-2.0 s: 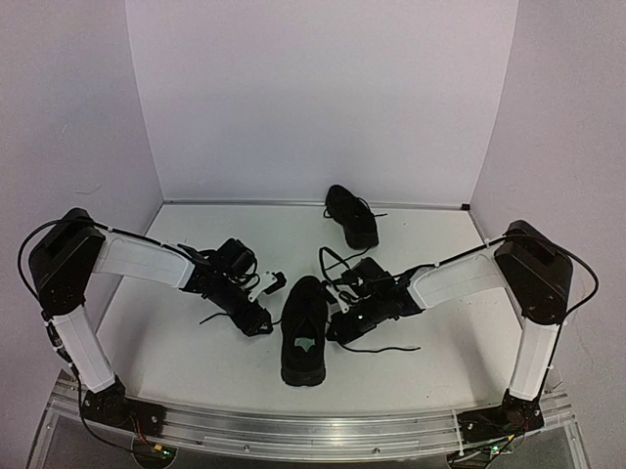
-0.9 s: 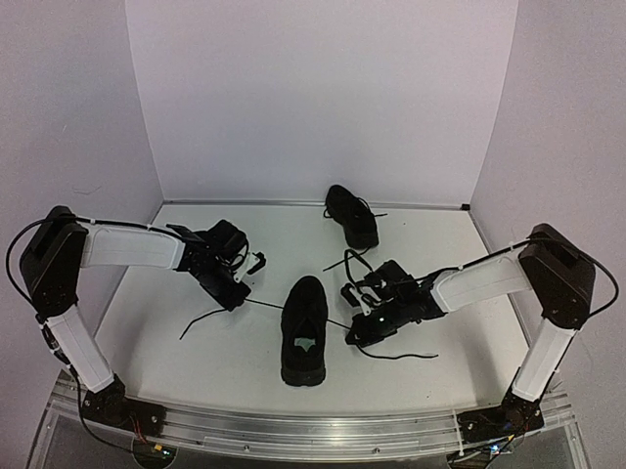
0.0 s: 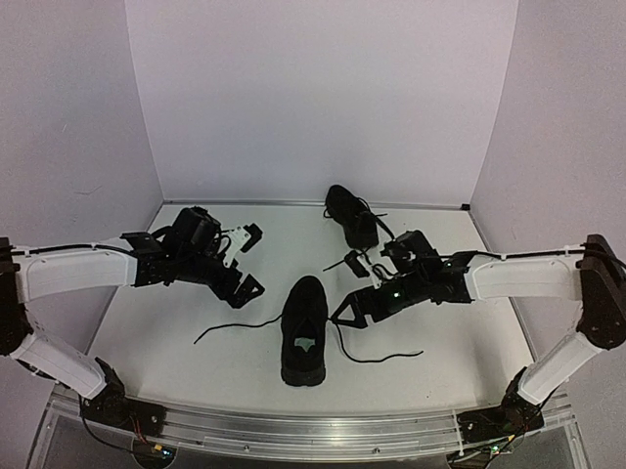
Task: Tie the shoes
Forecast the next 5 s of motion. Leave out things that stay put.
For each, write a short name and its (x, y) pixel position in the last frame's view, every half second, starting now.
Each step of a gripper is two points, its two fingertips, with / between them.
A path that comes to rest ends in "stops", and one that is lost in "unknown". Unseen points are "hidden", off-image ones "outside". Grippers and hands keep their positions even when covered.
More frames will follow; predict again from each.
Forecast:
left gripper: (246, 302)/(264, 290) (262, 314)/(273, 309) (280, 321)/(284, 315) (282, 304)/(284, 299) (290, 292)/(290, 290) (295, 292)/(295, 289) (296, 292)/(296, 289) stops
right gripper: (331, 320)/(345, 324) (351, 270)/(358, 273) (350, 259)/(356, 261) (361, 280)/(368, 281) (375, 315)/(382, 318) (378, 333)/(388, 336) (377, 341)/(389, 342) (373, 339)/(393, 341) (369, 336)/(397, 339) (370, 331)/(390, 333) (376, 339)/(388, 340)

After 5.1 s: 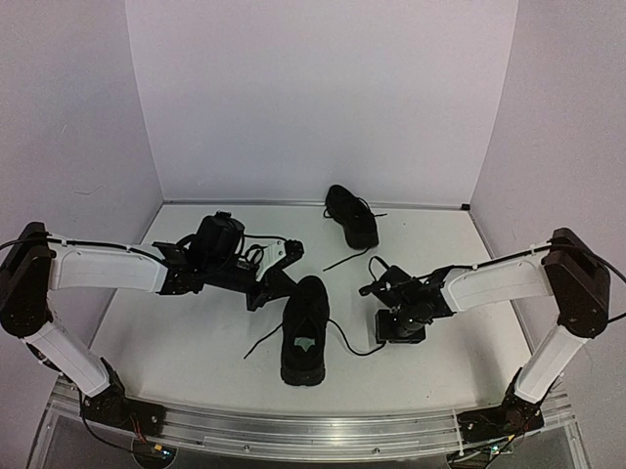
black shoelace: (319, 327) (318, 325) (311, 305) (286, 297) (271, 314) (268, 321) (274, 322) stops
left gripper: (299, 291)/(299, 288) (304, 299)/(304, 296) (307, 311)/(307, 308) (308, 321)/(308, 318) (308, 326)/(308, 323) (309, 324)/(309, 321) (309, 306)/(309, 303) (310, 306)/(310, 303) (308, 301)/(308, 299) (306, 299)/(306, 295) (277, 294)/(272, 275)
right gripper: (378, 342)/(388, 342) (373, 326)/(380, 327) (336, 261)/(340, 263) (259, 238)/(261, 241) (222, 256)/(233, 264) (263, 214)/(270, 219) (318, 283)/(322, 289) (313, 288)/(318, 298) (304, 301)/(309, 308) stops

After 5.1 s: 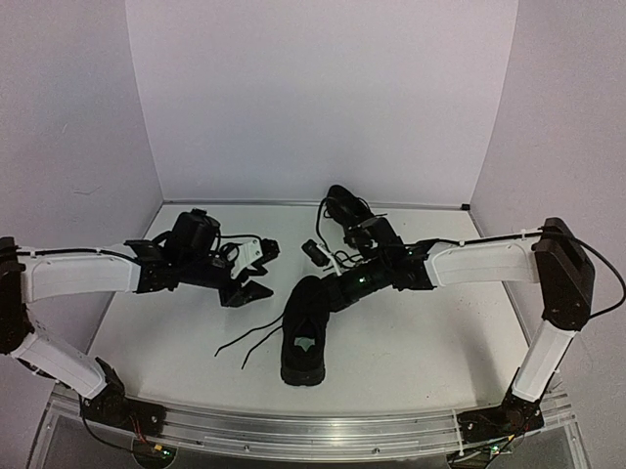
black shoelace: (278, 322) (278, 322) (278, 322) (277, 320) (276, 314) (270, 301) (271, 313) (283, 329) (306, 334) (314, 337) (312, 340)
left gripper: (273, 293)/(267, 272) (238, 325)/(246, 321) (232, 342)/(239, 338) (237, 328)/(241, 325) (239, 294)/(241, 291) (218, 256)/(220, 252) (219, 299)/(221, 295) (263, 351)/(265, 347) (350, 372)/(352, 368) (363, 373)/(366, 366) (339, 354)/(338, 332)
right gripper: (304, 304)/(307, 307) (304, 304)/(307, 307) (304, 304)/(307, 307) (305, 303)/(308, 306) (307, 300)/(310, 303) (312, 294)/(314, 297) (312, 292)/(314, 295) (313, 289)/(315, 292) (312, 286)/(314, 289) (309, 285)/(311, 288) (302, 289)/(304, 292)

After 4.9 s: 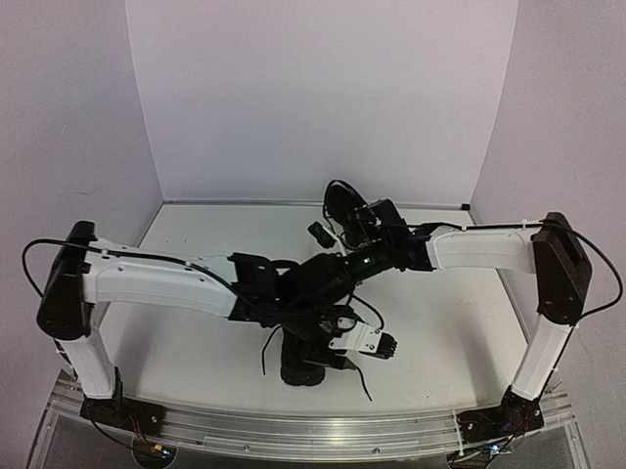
left gripper: (354, 368)/(357, 347) (279, 299)/(264, 275) (255, 290)/(237, 277) (280, 296)/(277, 288) (288, 308)/(290, 303) (287, 317)/(288, 313) (286, 322)/(286, 318) (286, 326)/(286, 322) (286, 327)/(286, 323) stops
right gripper: (307, 286)/(309, 289) (282, 302)/(285, 305) (271, 313)/(274, 317) (295, 288)/(300, 292) (308, 288)/(314, 293) (304, 300)/(310, 305) (301, 303)/(307, 308) stops

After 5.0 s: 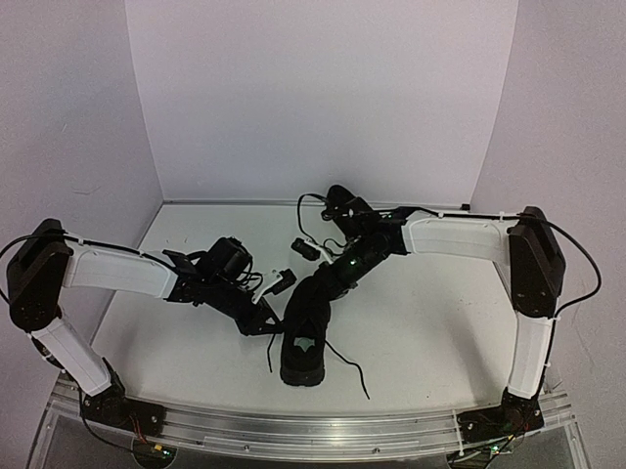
left gripper: (285, 330)/(284, 326) (281, 335)/(282, 331) (279, 315)/(273, 300) (290, 291)/(288, 282) (298, 281)/(300, 277) (300, 286)/(302, 282) (298, 296)/(301, 293) (300, 303)/(303, 300) (304, 308)/(307, 304) stops
right gripper: (300, 303)/(305, 307) (302, 302)/(307, 306) (314, 288)/(319, 294) (315, 268)/(319, 274) (311, 250)/(314, 255) (311, 242)/(319, 248) (323, 251)/(341, 259) (329, 256)/(351, 265) stops

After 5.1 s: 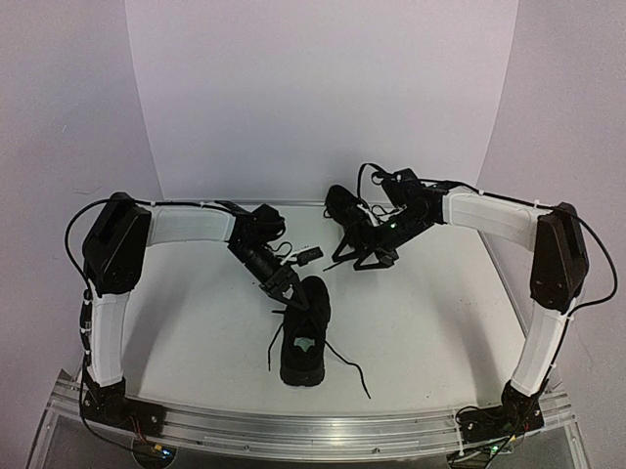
right gripper: (333, 258)/(354, 268) (333, 258)/(353, 268) (334, 262)/(351, 271) (335, 267)/(349, 274) (336, 270)/(349, 277) (336, 272)/(348, 278) (335, 274)/(345, 279) (321, 285)/(327, 291) (324, 300)/(328, 304) (319, 295)/(323, 299) (313, 298)/(318, 303)

